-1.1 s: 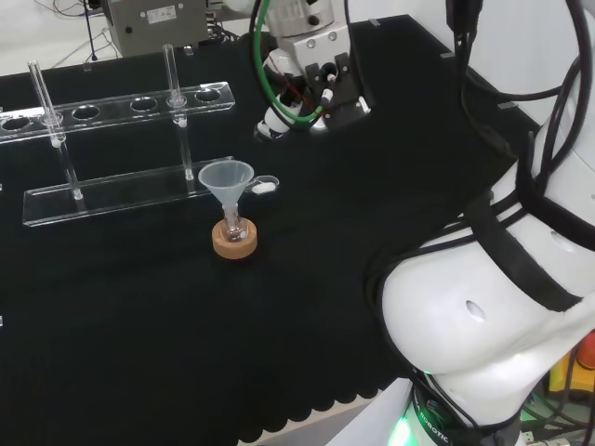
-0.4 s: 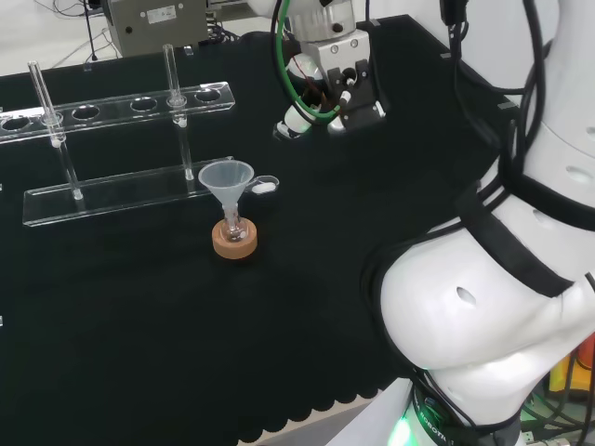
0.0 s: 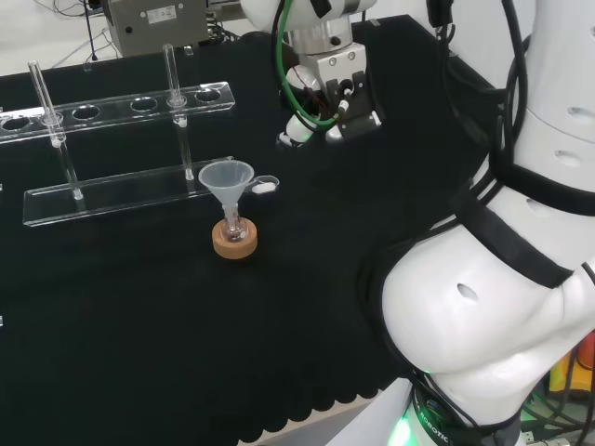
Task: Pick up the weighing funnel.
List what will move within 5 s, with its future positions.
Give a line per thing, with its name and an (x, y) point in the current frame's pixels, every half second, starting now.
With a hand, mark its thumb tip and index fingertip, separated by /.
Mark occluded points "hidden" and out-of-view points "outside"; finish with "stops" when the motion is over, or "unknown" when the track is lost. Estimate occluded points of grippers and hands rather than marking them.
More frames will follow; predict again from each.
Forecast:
five-fingered robot hand: (282, 144)/(290, 110) (278, 169)/(284, 136) (271, 177)/(278, 145) (270, 184)/(276, 152) (270, 189)/(277, 158) (272, 193)/(277, 162) (273, 194)/(278, 165) (269, 195)/(275, 166) (265, 196)/(271, 167) stops

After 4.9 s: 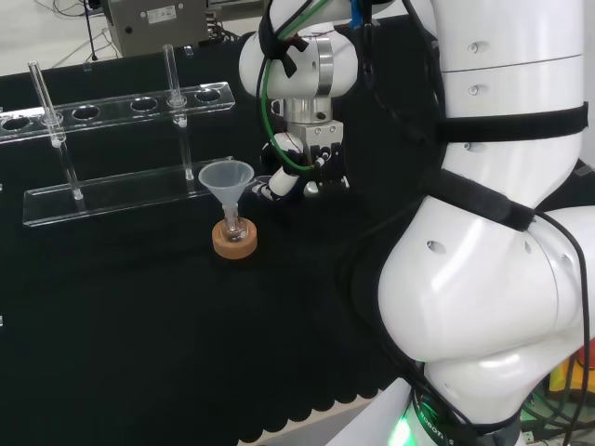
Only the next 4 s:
five-fingered robot hand: (263, 197)/(269, 170) (263, 199)/(267, 172) (262, 200)/(265, 173) (261, 200)/(265, 175) (261, 200)/(264, 176) (260, 201)/(262, 178) (259, 201)/(260, 180) (260, 201)/(261, 180) (264, 190)/(265, 170)

